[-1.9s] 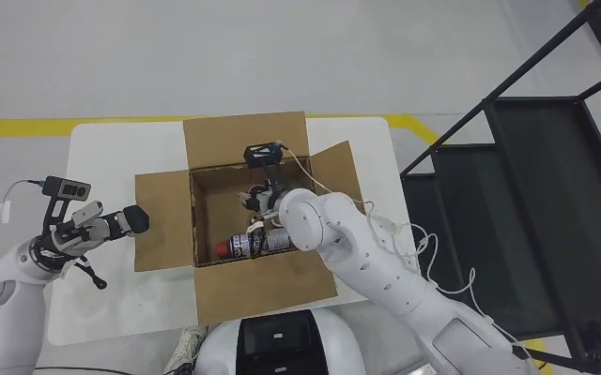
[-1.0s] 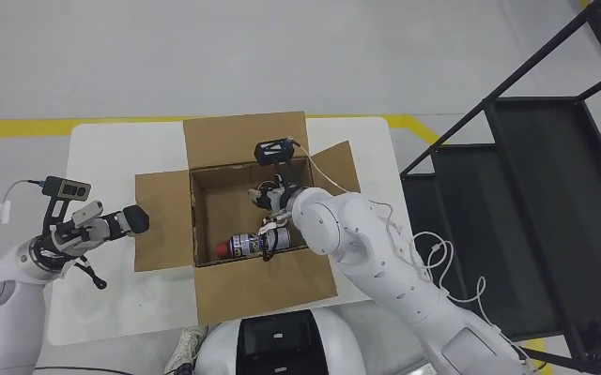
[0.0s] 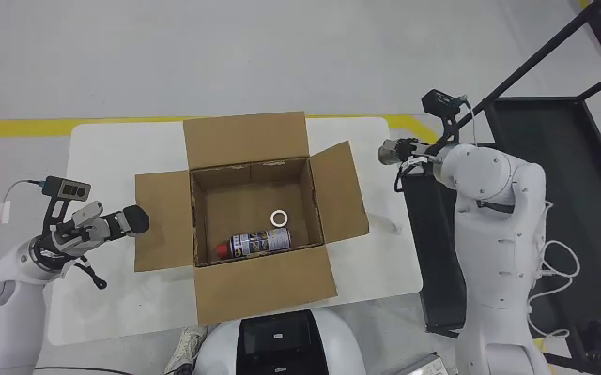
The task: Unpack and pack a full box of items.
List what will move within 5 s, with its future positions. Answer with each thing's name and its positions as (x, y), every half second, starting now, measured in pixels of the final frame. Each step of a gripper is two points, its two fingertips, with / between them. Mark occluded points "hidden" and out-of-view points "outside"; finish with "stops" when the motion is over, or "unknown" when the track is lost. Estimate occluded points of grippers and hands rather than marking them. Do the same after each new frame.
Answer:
small gray cylinder with black top: (390, 154) (384, 163) (379, 173) (374, 181) stops
robot's right gripper: (385, 143)/(404, 149) (375, 162)/(392, 167) (371, 173)/(388, 179) (369, 171)/(384, 178) (365, 169)/(385, 179) (377, 137)/(416, 162) (334, 114)/(390, 122) (246, 190)/(306, 173) (244, 204)/(300, 191) stops

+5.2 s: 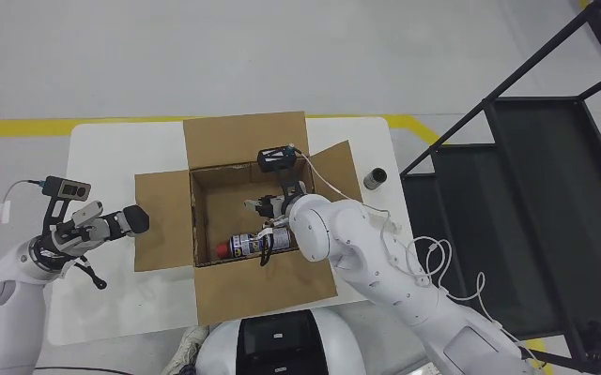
robot's right gripper: (244, 204)/(300, 191) (244, 204)/(300, 191) (244, 204)/(300, 191) (244, 204)/(300, 191) (244, 204)/(300, 191) (244, 204)/(300, 191) (242, 209)/(294, 180) (245, 242)/(265, 189) (250, 245)/(265, 192) (258, 254)/(261, 202) (253, 262)/(254, 212)

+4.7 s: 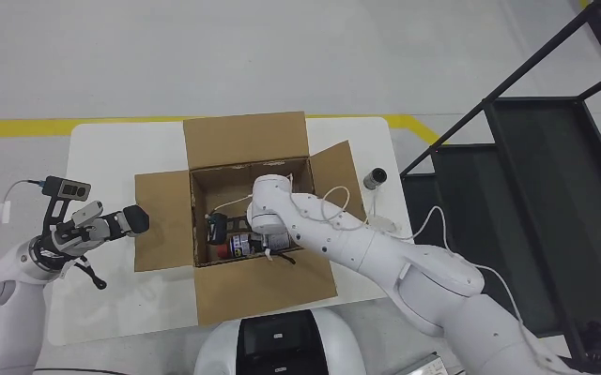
blue spray can with red cap: (255, 244) (254, 240) (253, 234) (253, 222) (252, 211) (252, 209) (252, 200) (283, 194) (321, 190) (343, 184) (418, 171)
robot's right gripper: (254, 260)/(255, 209) (253, 259)/(254, 213) (245, 240)/(247, 216) (245, 230)/(249, 202) (249, 228)/(254, 200) (249, 228)/(254, 200) (244, 225)/(250, 197) (271, 205)/(280, 169) (307, 213)/(320, 177) (327, 195)/(343, 162) (407, 176)/(423, 155)

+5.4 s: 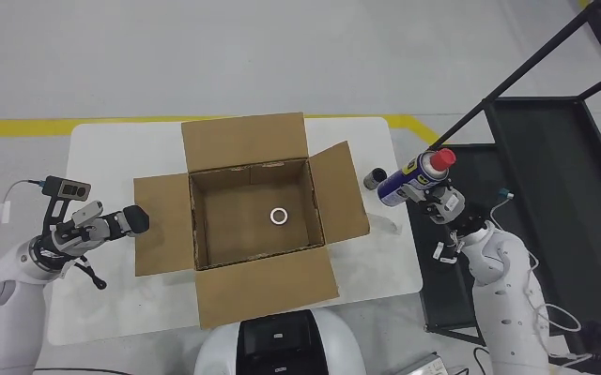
blue spray can with red cap: (414, 178) (409, 183) (403, 188) (400, 189) (398, 192) (398, 195) (398, 195) hidden hidden hidden hidden
robot's right gripper: (402, 182)/(418, 161) (406, 185)/(423, 172) (392, 185)/(411, 177) (392, 184)/(411, 178) (385, 191)/(407, 182) (397, 192)/(438, 174) (392, 188)/(433, 145) (324, 208)/(345, 147) (319, 210)/(339, 148) stops

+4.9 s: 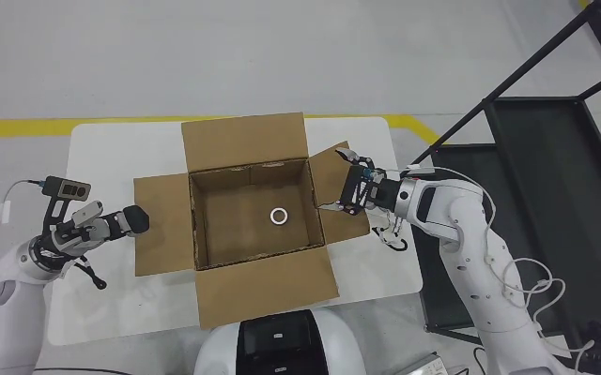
robot's right gripper: (319, 210)/(339, 148) (319, 210)/(339, 148) (319, 210)/(339, 148) (319, 210)/(339, 148) (319, 210)/(339, 148) (319, 210)/(339, 148) (303, 206)/(321, 143) (269, 226)/(280, 170) (268, 227)/(280, 170) (262, 233)/(266, 180) (274, 223)/(279, 185)

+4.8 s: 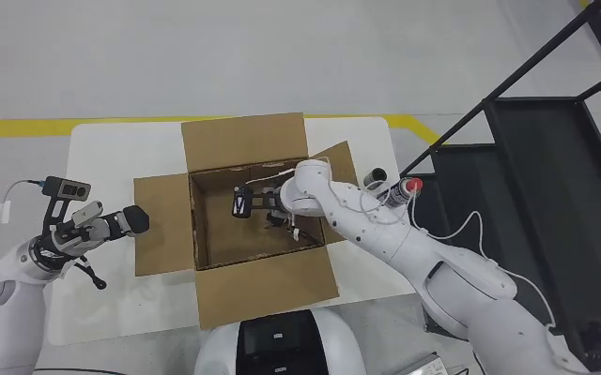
white tape roll: (279, 217) (279, 217) (279, 217) (280, 216) (271, 205) (259, 204) (255, 208) (255, 208) (258, 214) (292, 217) (326, 221)
robot's right gripper: (266, 230)/(270, 190) (275, 223)/(280, 192) (276, 220)/(280, 195) (278, 217)/(281, 200) (271, 202)/(271, 202) (256, 198)/(257, 197) (253, 201)/(254, 200) (253, 201)/(254, 200) (251, 207)/(251, 206) (322, 214)/(322, 213) (326, 213)/(326, 212)

